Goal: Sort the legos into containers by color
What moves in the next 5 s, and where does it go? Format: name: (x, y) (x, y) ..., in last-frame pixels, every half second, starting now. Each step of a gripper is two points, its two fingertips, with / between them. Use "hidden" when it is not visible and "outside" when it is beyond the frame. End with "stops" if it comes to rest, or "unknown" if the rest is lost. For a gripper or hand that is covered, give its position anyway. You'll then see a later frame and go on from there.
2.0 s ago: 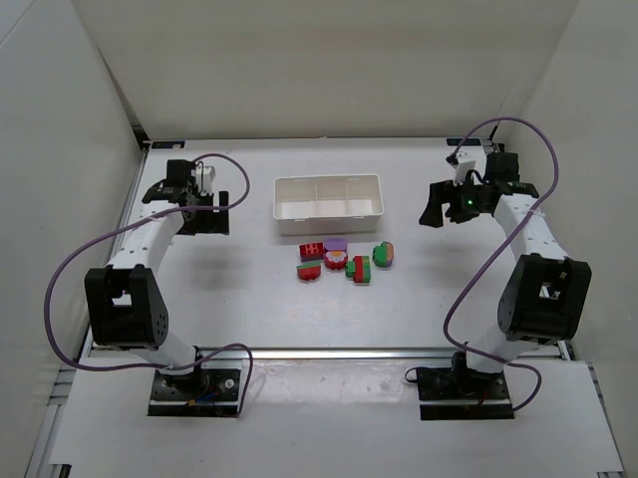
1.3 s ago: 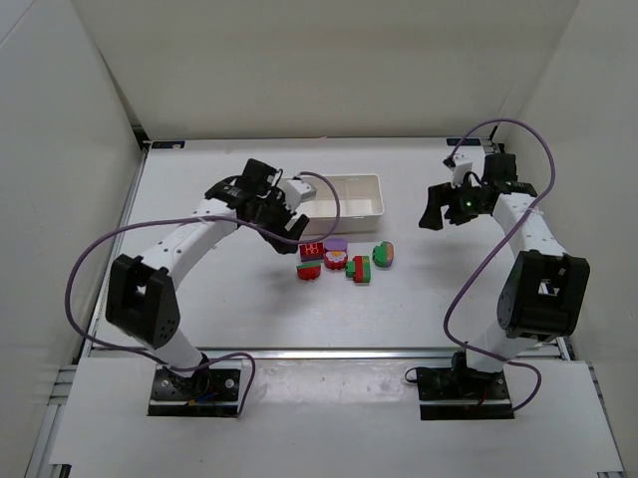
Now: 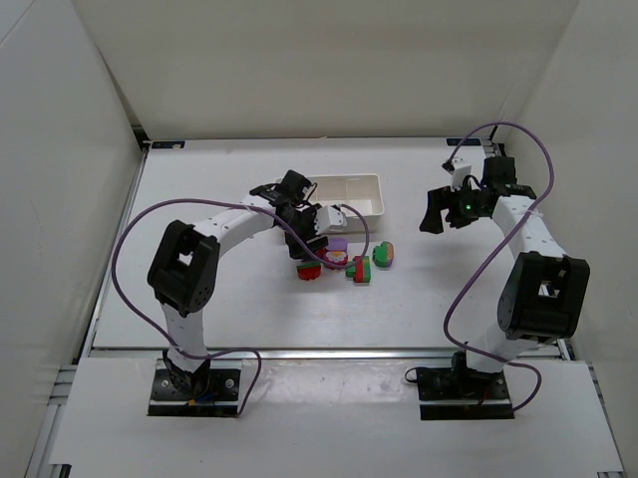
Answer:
red rectangular lego brick: (311, 250) (311, 250) (311, 250) (307, 226) (302, 196) (305, 180) (309, 177) (312, 178) (316, 182) (316, 182) (287, 165)
flat purple lego brick: (311, 257) (311, 257) (311, 257) (311, 233) (310, 203) (315, 187) (319, 184) (321, 186) (324, 190) (326, 191) (345, 193)
robot's left gripper: (307, 238)/(310, 258) (308, 239)/(311, 259) (311, 243)/(312, 256) (313, 243)/(315, 253) (302, 189)/(304, 196) (308, 178)/(309, 179) (313, 176)/(313, 177) (315, 179)/(316, 180) (320, 183)/(319, 184) (320, 182)/(320, 184) (289, 164)/(293, 165)
robot's right gripper: (421, 227)/(444, 220) (422, 229)/(445, 221) (422, 232)/(446, 224) (419, 230)/(441, 223) (401, 200)/(412, 194) (352, 193)/(355, 182) (333, 189)/(335, 181) (323, 193)/(321, 183) (319, 189)/(318, 184) (321, 190)/(320, 186) (340, 192)/(340, 189)

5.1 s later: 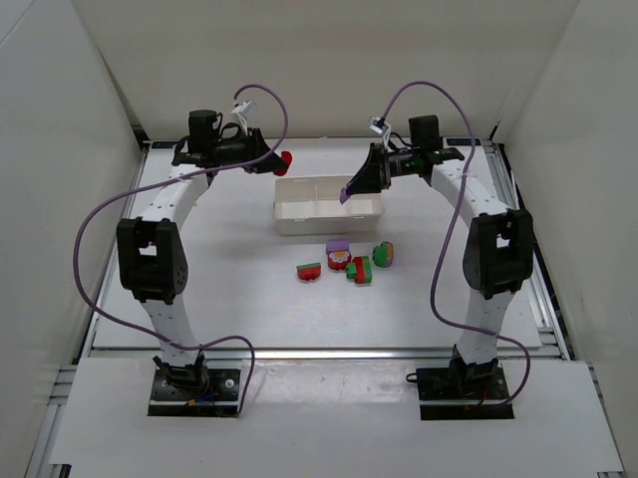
red rectangular lego brick: (283, 163) (286, 175) (279, 185) (287, 190) (294, 207) (303, 208) stops
flat purple lego brick: (347, 193) (366, 181) (365, 178) (364, 182) (364, 194) (355, 199) stops
robot's left gripper: (284, 164)/(289, 165) (282, 167)/(291, 170) (276, 187)/(285, 188) (282, 188)/(291, 190) (280, 188)/(295, 192) (285, 182)/(299, 188) (300, 244)/(306, 260) (303, 256)/(307, 276) (304, 260)/(308, 279) (306, 262)/(309, 275) (312, 254)/(315, 265)
robot's right gripper: (345, 191)/(345, 188) (367, 172)/(374, 169) (362, 175)/(370, 172) (361, 177)/(369, 173) (359, 181)/(372, 173) (361, 180)/(376, 171) (394, 207)/(407, 195) (399, 214)/(413, 203) (403, 216)/(417, 206) (404, 216)/(418, 206) (396, 209)/(410, 204)

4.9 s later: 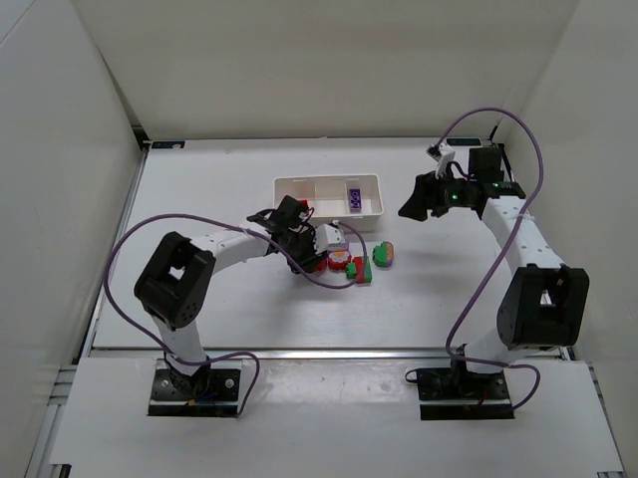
curved red lego brick: (316, 266) hidden (325, 179) (327, 178) hidden (329, 179) (362, 184) (341, 193) (333, 193) stops
flat green lego brick: hidden hidden hidden hidden hidden hidden (360, 182) (335, 191) (326, 192) (323, 191) (321, 192)
robot's left gripper: (311, 260)/(313, 270) (311, 195)/(321, 203) (312, 180)/(324, 186) (316, 178)/(328, 184) (317, 176)/(329, 183) (309, 179)/(336, 197) (281, 175)/(299, 187) (309, 188)/(317, 190) (318, 184)/(323, 188) (326, 186)/(328, 190) (326, 187)/(327, 189)
robot's right gripper: (399, 212)/(413, 205) (374, 185)/(386, 188) (338, 175)/(348, 177) (326, 170)/(335, 171) (324, 172)/(327, 173) (330, 176)/(332, 176) (369, 178)/(370, 176) (337, 188)/(336, 184) (332, 191)/(330, 188) stops

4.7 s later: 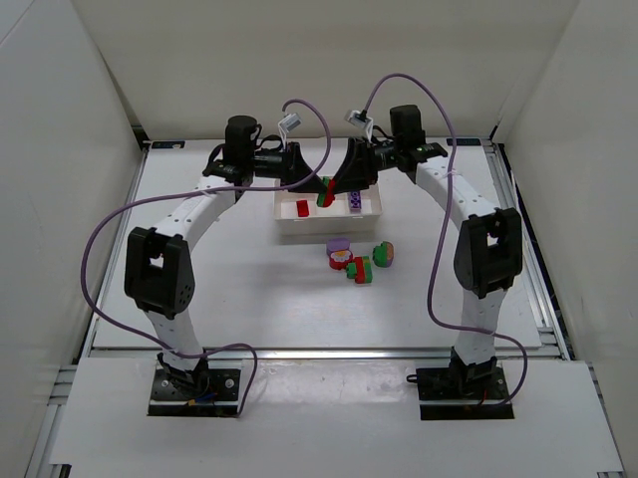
curved red lego brick: (329, 193) (335, 196) (362, 190) (373, 187) (374, 187) (352, 181) (314, 183) (292, 197) (288, 210) hidden hidden
flat green lego brick: (323, 191) (319, 192) (325, 179) (321, 193) (332, 203) (337, 207) (337, 207) (337, 207) (337, 207) hidden (337, 207)
robot's left gripper: (326, 187)/(328, 189) (321, 187)/(323, 189) (313, 163)/(318, 166) (322, 186)/(331, 188) (323, 186)/(335, 190) (302, 166)/(325, 170) (219, 144)/(246, 141) (222, 163)/(249, 162) (245, 171)/(268, 175) (319, 205)/(331, 225) (318, 237)/(315, 265)
robot's right gripper: (329, 191)/(327, 188) (338, 194)/(336, 192) (369, 188)/(369, 185) (375, 187)/(377, 183) (378, 185)/(380, 182) (359, 182)/(362, 179) (307, 177)/(311, 175) (290, 189)/(298, 184) (314, 181)/(325, 173) (392, 216)/(402, 205) (411, 226)/(423, 217)

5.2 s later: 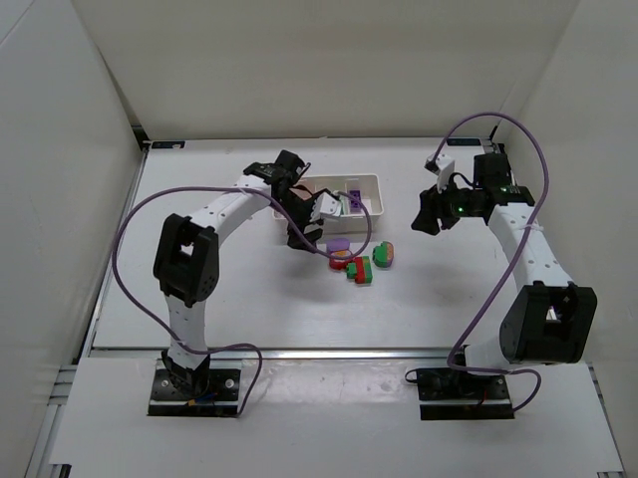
red lego with flower print: (341, 260) (341, 260) (341, 260) (341, 260) (341, 260) (339, 262) (335, 268) (348, 232) hidden hidden hidden
rounded purple lego brick: (338, 245) (338, 245) (338, 245) (338, 245) hidden hidden hidden hidden hidden (354, 203) (355, 202)
robot's left gripper: (323, 226)/(317, 252) (324, 250)/(308, 274) (337, 238)/(317, 261) (344, 240)/(323, 261) (353, 242)/(331, 262) (349, 245)/(330, 261) (338, 258)/(322, 273) (340, 211)/(344, 236) (323, 192)/(336, 213) (327, 184)/(340, 206) (328, 181)/(341, 203)
robot's right gripper: (412, 226)/(423, 216) (412, 225)/(424, 215) (414, 226)/(426, 217) (420, 225)/(433, 217) (429, 226)/(442, 218) (437, 224)/(450, 218) (427, 223)/(440, 217) (378, 195)/(387, 194) (357, 190)/(364, 193) (349, 197)/(356, 200) (348, 194)/(350, 195)

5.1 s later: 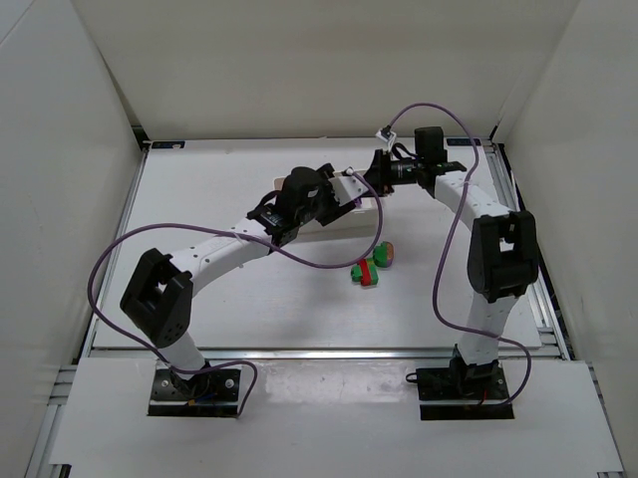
red lego with flower print: hidden (371, 177) (337, 171) (302, 183) (293, 200) (296, 211) stops
rounded purple lego brick: (355, 202) hidden hidden hidden hidden hidden (357, 174) (362, 188) (359, 203) stops
robot's left gripper: (327, 181)/(340, 203) (312, 188)/(327, 209) (255, 173)/(277, 188) (225, 160)/(250, 167) (237, 157)/(259, 162) (290, 149)/(308, 155) (351, 164)/(365, 171) (359, 177)/(372, 184) (357, 177)/(375, 186) (317, 137)/(337, 144) (291, 149)/(312, 159)
robot's right gripper: (347, 193)/(350, 195) (375, 182)/(376, 182) (333, 170)/(336, 169) (302, 188)/(307, 187) (294, 199)/(306, 196) (322, 185)/(339, 176) (405, 189)/(428, 184) (422, 195)/(446, 192) (417, 211)/(438, 203) (392, 251)/(403, 229) (395, 261)/(396, 235)

